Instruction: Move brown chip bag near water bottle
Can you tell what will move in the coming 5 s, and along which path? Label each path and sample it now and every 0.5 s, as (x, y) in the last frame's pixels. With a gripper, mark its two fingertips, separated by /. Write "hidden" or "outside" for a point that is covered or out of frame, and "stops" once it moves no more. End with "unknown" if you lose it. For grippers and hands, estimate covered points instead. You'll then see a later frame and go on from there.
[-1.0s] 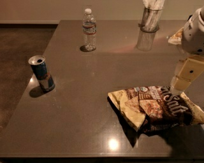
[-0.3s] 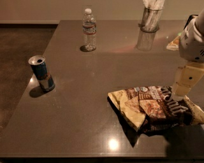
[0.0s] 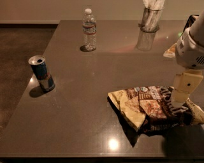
brown chip bag: (157, 108) (157, 108) (157, 108) (156, 106) (156, 93) (153, 73) (146, 49) (137, 40) (127, 41) (124, 44) (121, 45)
robot gripper: (176, 105)/(164, 55) (174, 115)/(159, 66) (173, 123)/(155, 74) (166, 118)/(156, 89) (162, 98)/(158, 85) (157, 73)/(155, 67) (150, 48)/(149, 43) (141, 39)/(141, 35) (131, 41)/(132, 37) (127, 43)/(128, 39) (124, 44)/(125, 40)

